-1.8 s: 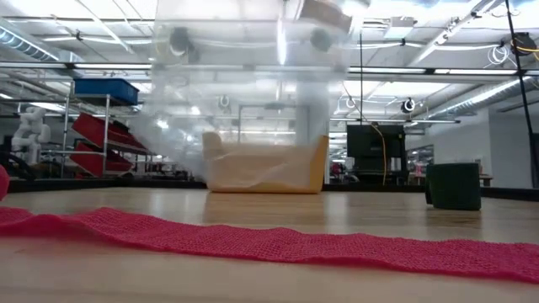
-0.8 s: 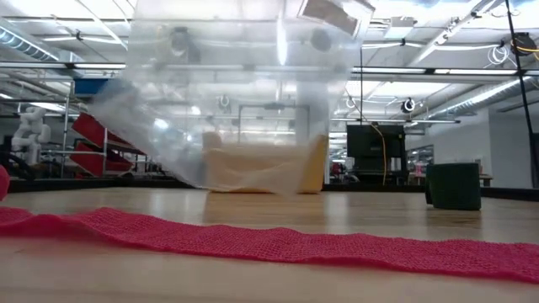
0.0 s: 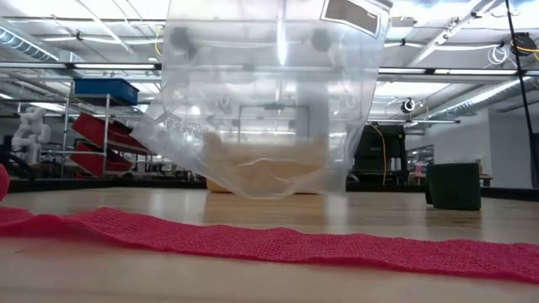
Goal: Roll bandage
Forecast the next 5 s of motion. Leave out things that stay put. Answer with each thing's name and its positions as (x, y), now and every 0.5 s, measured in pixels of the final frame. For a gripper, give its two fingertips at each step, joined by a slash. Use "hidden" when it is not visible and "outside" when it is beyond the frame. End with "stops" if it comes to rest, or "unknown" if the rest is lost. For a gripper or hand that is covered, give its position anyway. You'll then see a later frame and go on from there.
clear plastic zipper bag: (266, 91) (265, 91) (273, 90) (280, 88) (282, 87) (285, 94) (286, 94) (288, 93) (291, 92) (286, 92) (257, 97)

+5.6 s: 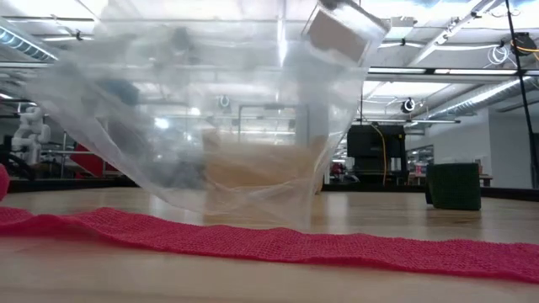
clear plastic zipper bag: (222, 103) (243, 99) (241, 100) (251, 89) (256, 88) (254, 88) (253, 89) (246, 89) (236, 88) (266, 101) (277, 93)
right gripper: (325, 4)/(330, 8) outside (369, 15)/(374, 20) outside outside outside outside outside outside (312, 8)/(318, 15) outside

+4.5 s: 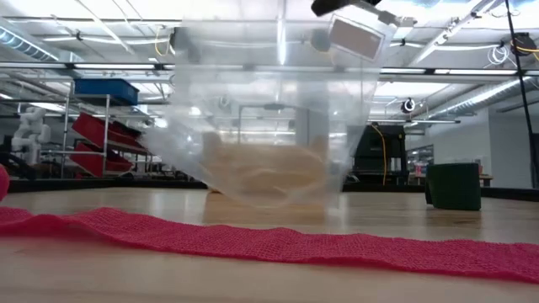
clear plastic zipper bag: (266, 101) (277, 93) (280, 98) (287, 102) (306, 101) (304, 100) (295, 98) (299, 98) (297, 98) (279, 91) (265, 81)

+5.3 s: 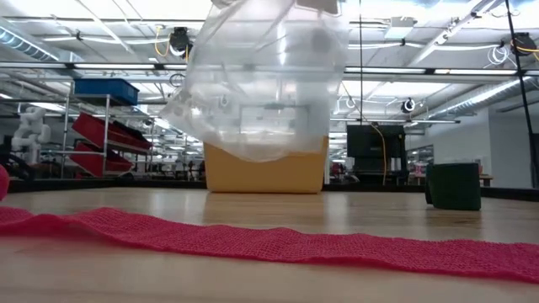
clear plastic zipper bag: (262, 76) (282, 73) (303, 71) (312, 71) (304, 77) (298, 82) (297, 82) (298, 83) (296, 88) (295, 93) (298, 94)
dark green bandage roll: (454, 186) (454, 186) (454, 186) (454, 186) (454, 186) (454, 186) (454, 186) (454, 181) (459, 153) (464, 125) hidden
right gripper: outside outside outside outside outside (456, 137)/(490, 142) (450, 164)/(477, 170) (451, 164)/(469, 167) (459, 139)/(478, 145) (468, 114)/(487, 122) outside

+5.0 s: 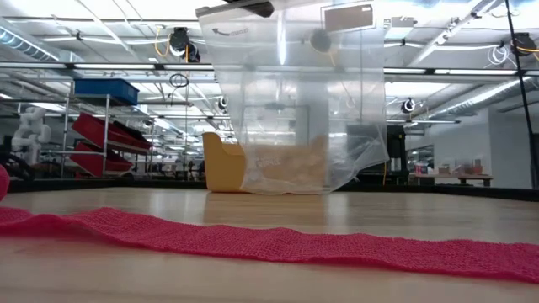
clear plastic zipper bag: (298, 94) (296, 93) (282, 84) (303, 86) (323, 88) (344, 89) (296, 108) (249, 127) (207, 139) (177, 141) (167, 143)
dark green bandage roll: hidden hidden (315, 19) (326, 20) (337, 22) (349, 24) (311, 85) (274, 146) (241, 183) (221, 183) (228, 182)
left gripper: (268, 17)/(273, 10) (268, 17)/(273, 10) (269, 15)/(275, 9) outside outside outside outside outside (169, 90)/(174, 86) (134, 97)/(139, 95) (119, 94)/(125, 93)

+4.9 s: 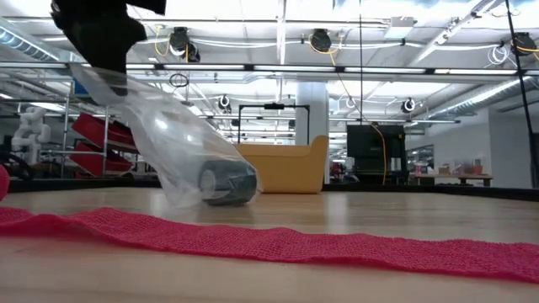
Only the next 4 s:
clear plastic zipper bag: (168, 140) (161, 155) (152, 170) (142, 182) stops
left gripper: (120, 96)/(126, 94) (114, 88)/(120, 86) (109, 81)/(115, 80) outside outside outside outside outside outside

